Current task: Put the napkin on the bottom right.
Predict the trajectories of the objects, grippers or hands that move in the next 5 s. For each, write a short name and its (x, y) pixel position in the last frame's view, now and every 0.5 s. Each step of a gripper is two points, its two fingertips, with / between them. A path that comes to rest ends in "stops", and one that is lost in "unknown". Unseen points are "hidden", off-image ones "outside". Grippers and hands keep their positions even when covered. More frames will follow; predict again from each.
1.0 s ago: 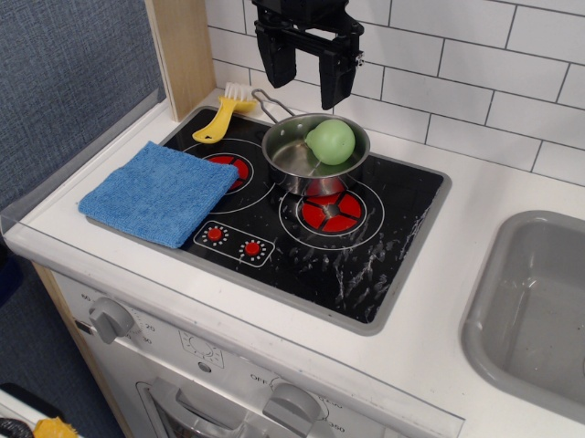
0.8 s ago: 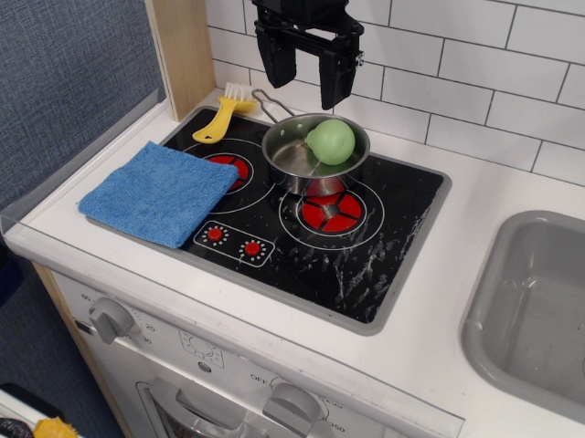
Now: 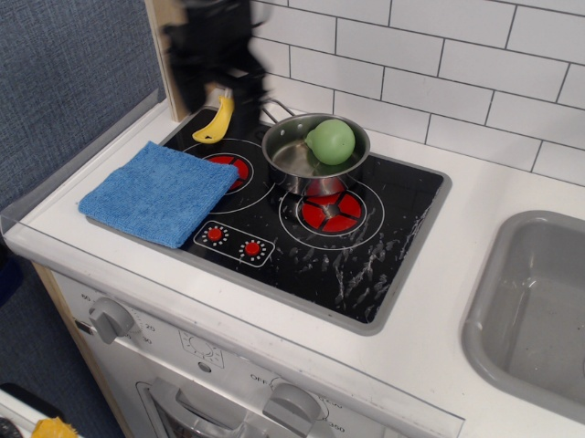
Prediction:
blue napkin: (160, 193) (160, 193) (160, 193) (213, 216) (267, 239) (288, 248) (288, 248) (288, 248) (288, 248) (311, 252) (334, 257)
black gripper: (193, 109)/(245, 133) (144, 150)/(196, 167) (144, 176)/(193, 196) (205, 200)/(258, 223) (266, 223)/(322, 249) (315, 235)/(376, 265) (328, 218)/(390, 249) (295, 183)/(353, 214) (259, 214)/(307, 245) (283, 221)/(334, 251) (307, 229)/(361, 258)

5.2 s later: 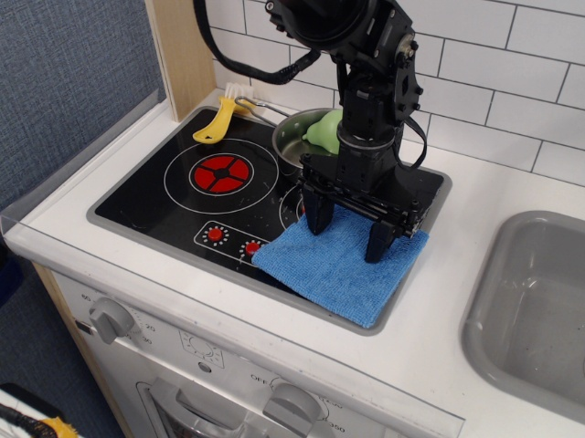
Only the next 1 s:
blue napkin: (343, 258) (342, 275) (341, 285)
black gripper: (317, 232)/(372, 261) (312, 215)/(369, 248) (309, 205)/(367, 241)

